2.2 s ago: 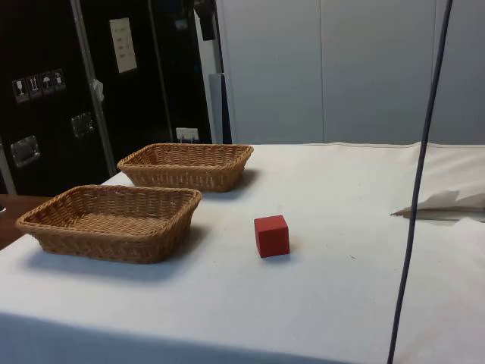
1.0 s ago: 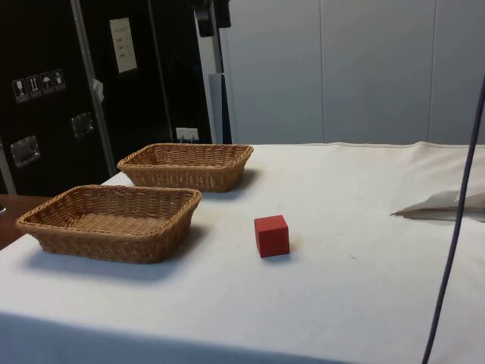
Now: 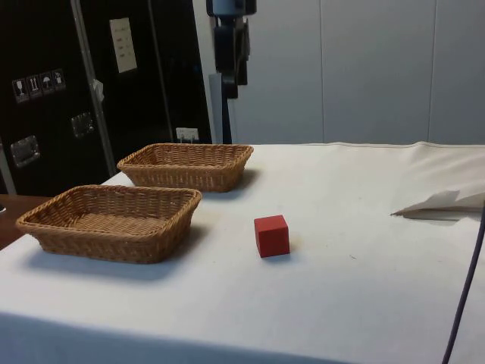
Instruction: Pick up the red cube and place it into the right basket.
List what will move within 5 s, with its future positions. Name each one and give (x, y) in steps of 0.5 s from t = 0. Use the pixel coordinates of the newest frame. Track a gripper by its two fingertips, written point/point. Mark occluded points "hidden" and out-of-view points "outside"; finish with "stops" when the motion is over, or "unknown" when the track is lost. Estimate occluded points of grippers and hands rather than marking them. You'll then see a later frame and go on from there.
red cube: (272, 236) (272, 236) (272, 236) (272, 236) (272, 236) (272, 236) (272, 236) (272, 236) (270, 229) (263, 208) (252, 184)
black two-finger gripper: (230, 98)/(240, 84) (242, 127)/(249, 111) (255, 155)/(258, 136) (256, 187)/(260, 166) (262, 214)/(265, 193) (269, 234)/(271, 214) (273, 246)/(273, 225) (274, 250)/(273, 230) (271, 241)/(270, 223) (263, 220)/(263, 203) (253, 195)/(253, 180)

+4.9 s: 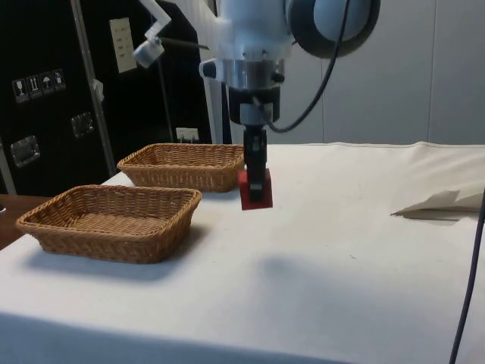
red cube: (255, 189) (239, 164) (223, 141) (208, 131) (197, 127) (198, 128) (207, 129) (209, 131) (212, 137) (212, 147) (212, 153)
black two-finger gripper: (256, 200)/(256, 185) (239, 174)/(240, 161) (222, 151)/(224, 139) (207, 140)/(210, 130) (196, 135)/(200, 126) (197, 135)/(201, 126) (206, 137)/(210, 128) (206, 138)/(213, 130) (208, 144)/(215, 137) (208, 154)/(217, 146) (206, 158)/(217, 149)

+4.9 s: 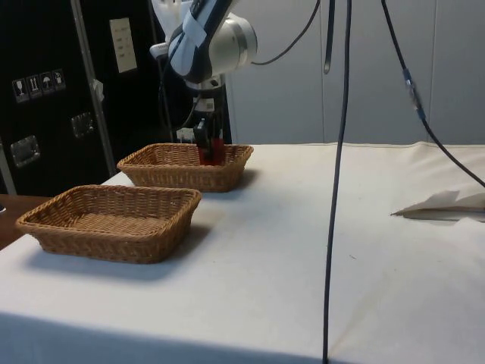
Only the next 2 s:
black two-finger gripper: (207, 158)/(217, 151) (204, 157)/(217, 142) (199, 141)/(215, 127) (186, 125)/(205, 112) (173, 114)/(193, 102)

